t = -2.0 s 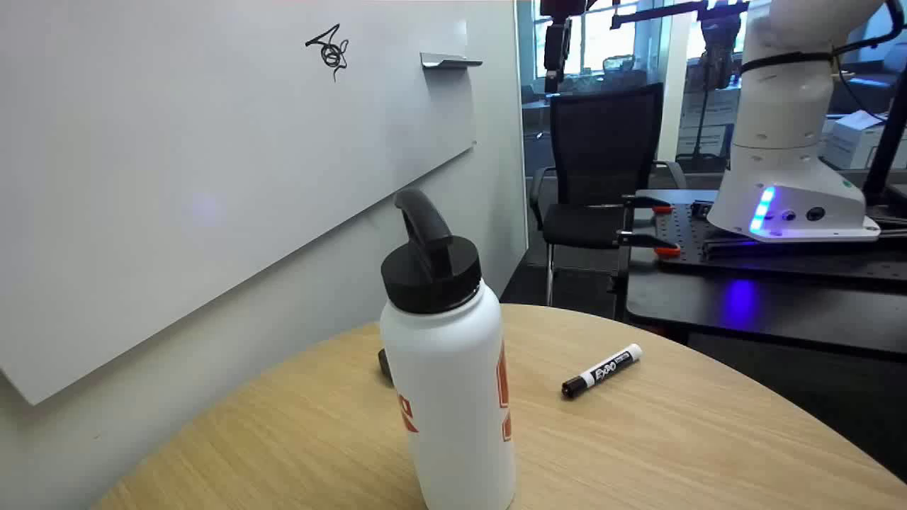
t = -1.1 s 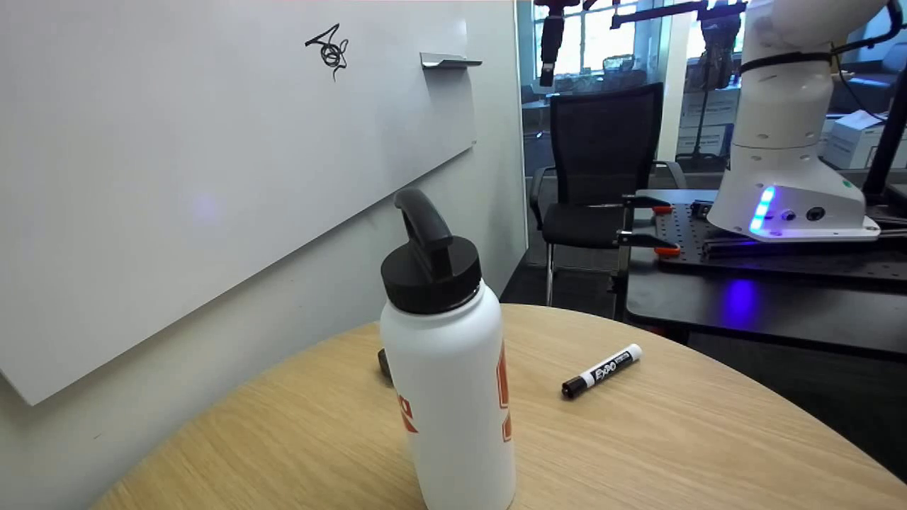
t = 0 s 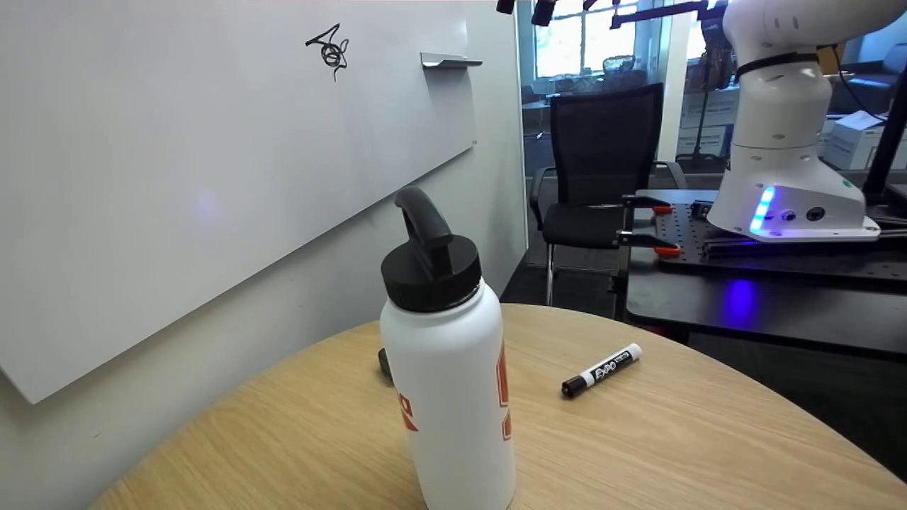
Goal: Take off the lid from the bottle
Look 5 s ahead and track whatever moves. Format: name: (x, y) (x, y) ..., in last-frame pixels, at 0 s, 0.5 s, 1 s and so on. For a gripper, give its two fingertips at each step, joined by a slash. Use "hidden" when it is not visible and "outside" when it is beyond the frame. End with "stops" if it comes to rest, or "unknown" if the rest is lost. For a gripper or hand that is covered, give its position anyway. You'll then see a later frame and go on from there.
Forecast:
gripper: (503, 13)/(537, 25) (492, 9)/(550, 18) (454, 4)/(548, 8) (447, 23)/(569, 23) (436, 33)/(558, 34) (405, 88)/(531, 76) (379, 156)/(517, 136) (346, 170)/(481, 155) (344, 204)/(462, 188) (383, 223)/(428, 216) (394, 222)/(421, 218)

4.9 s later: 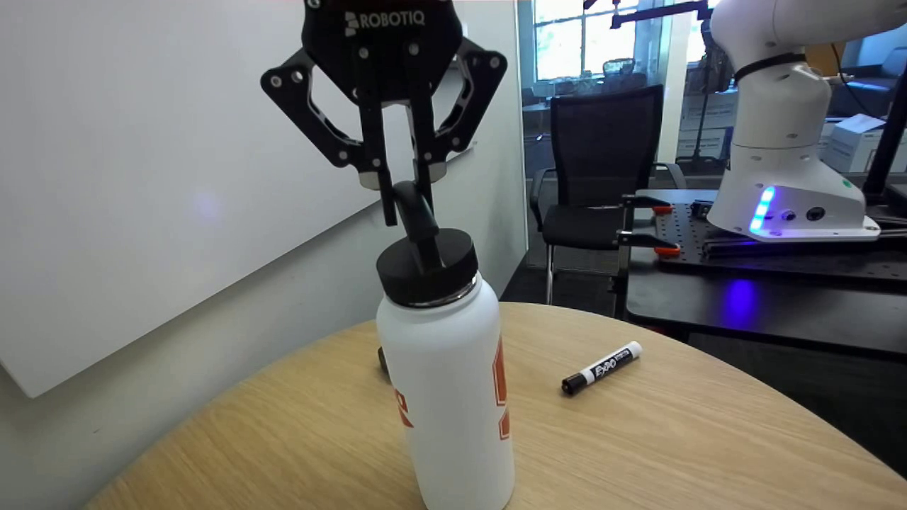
black bottle lid with loop handle: (425, 251) (426, 239) (409, 176) (390, 109) (421, 153) (468, 222) (517, 276) (542, 298) (554, 310) (556, 322) (561, 327)
gripper: (394, 223)/(421, 218) (393, 212)/(422, 208) (391, 163)/(423, 162) (370, 81)/(396, 84) (411, 132)/(428, 135) (463, 206)/(476, 210) (514, 258)/(526, 263) (542, 279)/(554, 284) (549, 287)/(561, 293) (551, 300)/(563, 306) (554, 307)/(580, 318)

